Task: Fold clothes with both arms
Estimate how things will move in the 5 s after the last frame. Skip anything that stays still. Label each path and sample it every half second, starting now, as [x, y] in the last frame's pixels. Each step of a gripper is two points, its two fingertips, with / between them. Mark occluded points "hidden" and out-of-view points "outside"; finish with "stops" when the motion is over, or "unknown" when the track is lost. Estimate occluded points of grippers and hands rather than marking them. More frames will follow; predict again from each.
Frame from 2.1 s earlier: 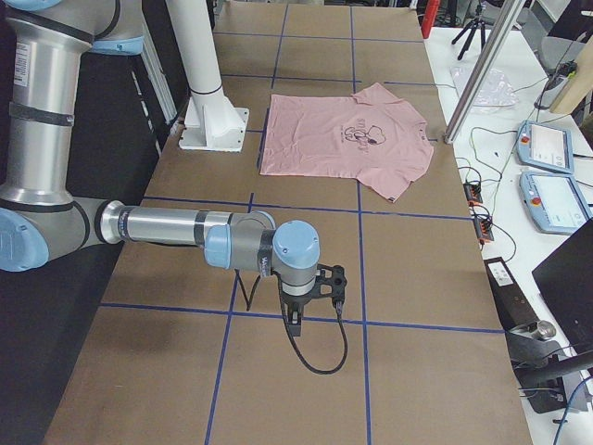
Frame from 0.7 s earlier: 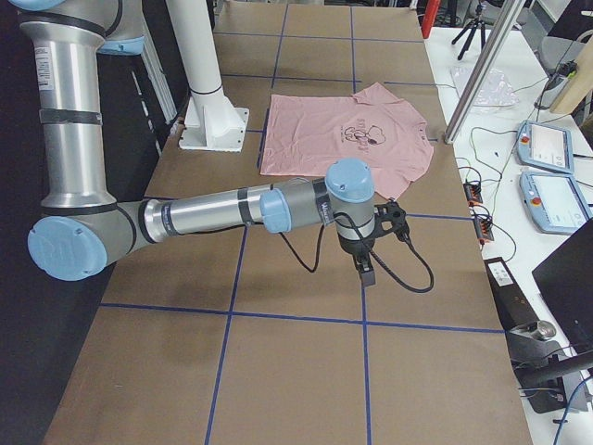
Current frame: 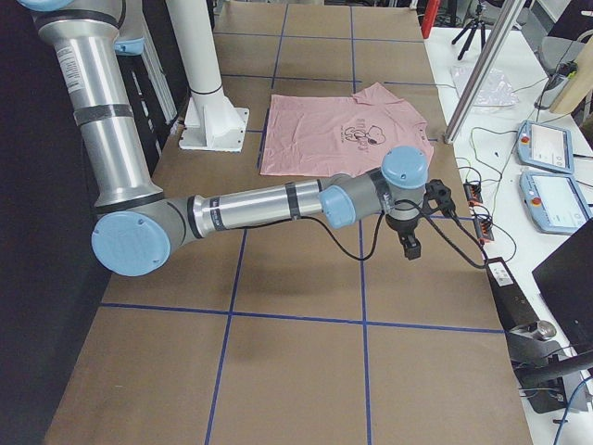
robot's left gripper: outside outside/[372, 1] stops
robot's right gripper: [396, 223]/[409, 252] [403, 189]/[412, 212] [404, 189]/[407, 206] [399, 193]/[400, 206] [395, 190]/[396, 201] [393, 190]/[394, 200] [393, 192]/[394, 202] [394, 195]/[395, 204] [395, 198]/[395, 198] [396, 178]/[396, 179] [394, 150]/[394, 151]

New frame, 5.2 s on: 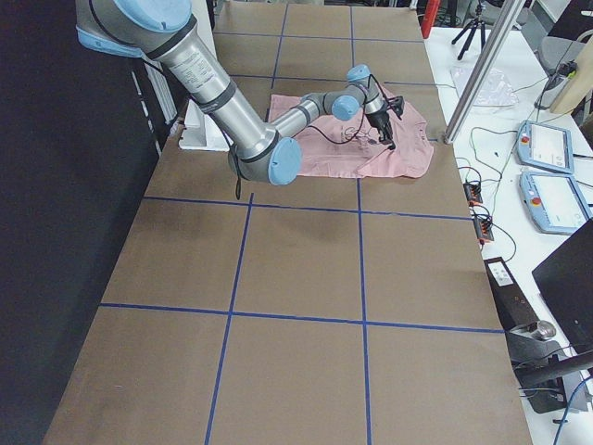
robot's left gripper: outside/[371, 4] outside/[371, 5] [380, 12]/[371, 19] [379, 42]/[376, 49] [378, 70]/[378, 75] [377, 80]/[378, 85] [376, 84]/[376, 89] [377, 87]/[377, 87] [379, 84]/[379, 84] [375, 88]/[375, 88] [376, 98]/[376, 100]
robot's right gripper: [393, 150]/[393, 150] [393, 144]/[392, 152] [402, 134]/[404, 148] [408, 155]/[416, 173] [404, 165]/[413, 185] stops

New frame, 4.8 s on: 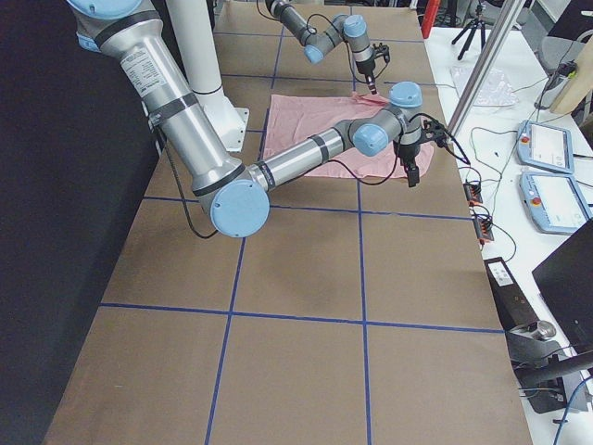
robot's left gripper: [375, 95]/[375, 96] [376, 94]/[376, 102] [360, 81]/[357, 91] [323, 82]/[319, 89] [292, 91]/[289, 98] [281, 96]/[280, 101] [281, 95]/[280, 100] stops
robot's right gripper: [404, 166]/[412, 186] [398, 159]/[405, 178] [363, 133]/[364, 153] [304, 137]/[299, 156] [272, 143]/[266, 161] stops

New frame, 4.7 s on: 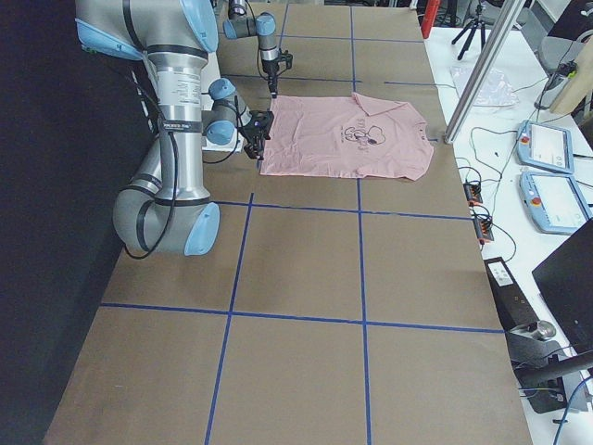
robot's left gripper: [277, 97]/[276, 100] [277, 97]/[276, 101] [276, 99]/[276, 99] [276, 99]/[276, 99] [277, 98]/[277, 99] [281, 97]/[281, 98] [282, 97]/[282, 97] [283, 96]/[283, 96] [284, 96]/[284, 96] [285, 95]/[284, 96] [287, 88]/[287, 88]
robot's right gripper: [269, 141]/[263, 160] [269, 141]/[263, 159] [269, 141]/[263, 160] [269, 142]/[263, 161] [269, 149]/[264, 163] [268, 162]/[265, 172] [269, 168]/[267, 177] [270, 169]/[268, 177] [270, 169]/[268, 176] [270, 172]/[269, 173] [270, 163]/[270, 163]

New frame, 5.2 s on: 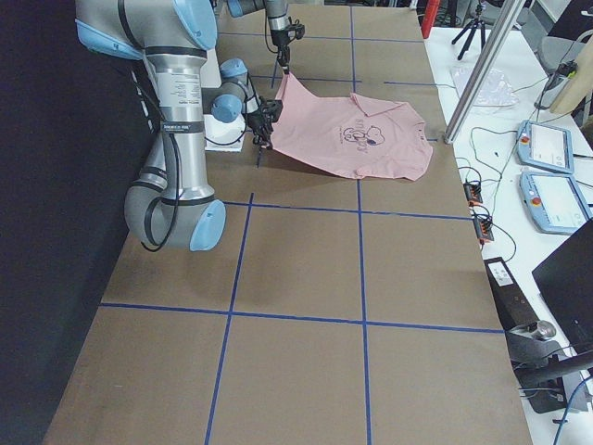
pink T-shirt: [351, 133] [353, 135] [356, 137] [359, 139] [363, 142] [366, 142] [367, 142] [367, 142] [367, 142] [366, 140] [364, 136]
robot's left gripper: [288, 77]/[288, 77] [290, 48]/[290, 48] [315, 55]/[315, 55] [346, 64]/[346, 64] [373, 77]/[373, 77] [395, 83]/[395, 84] [397, 75]/[394, 85] [368, 71]/[363, 81] [345, 88]/[342, 95] [335, 97]/[332, 104] [331, 103]/[331, 103]
robot's right gripper: [271, 150]/[271, 150] [271, 116]/[270, 116] [296, 120]/[296, 120] [338, 136]/[338, 136] [368, 150]/[368, 150] [399, 170]/[398, 173] [403, 165]/[403, 179] [393, 161]/[394, 177] stops

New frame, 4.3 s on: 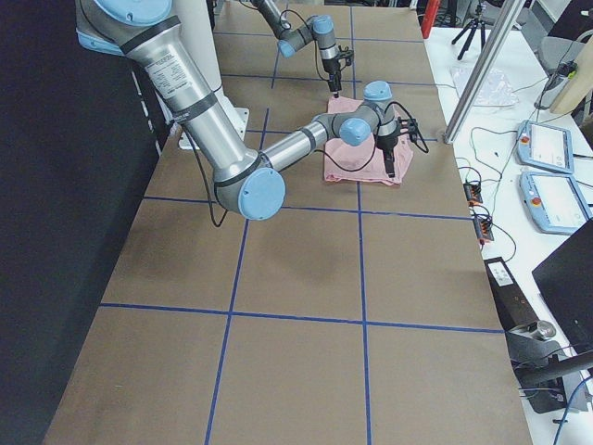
pink T-shirt: [367, 142] [365, 138] [363, 135] [361, 131] [369, 123] [378, 114] [382, 110] stops
robot's left gripper: [340, 93]/[337, 100] [332, 101]/[330, 105] [334, 99]/[334, 99] [354, 83]/[354, 83] [386, 76]/[386, 76] [402, 72]/[401, 74] [403, 61]/[399, 70] stops
robot's right gripper: [391, 160]/[392, 177] [391, 161]/[392, 178] [391, 160]/[392, 177] [388, 157]/[389, 174] [385, 153]/[386, 170] [381, 144]/[381, 161] [371, 126]/[368, 141] [367, 126]/[365, 137] [366, 133]/[364, 142] [364, 135]/[362, 144] [363, 136]/[361, 144]

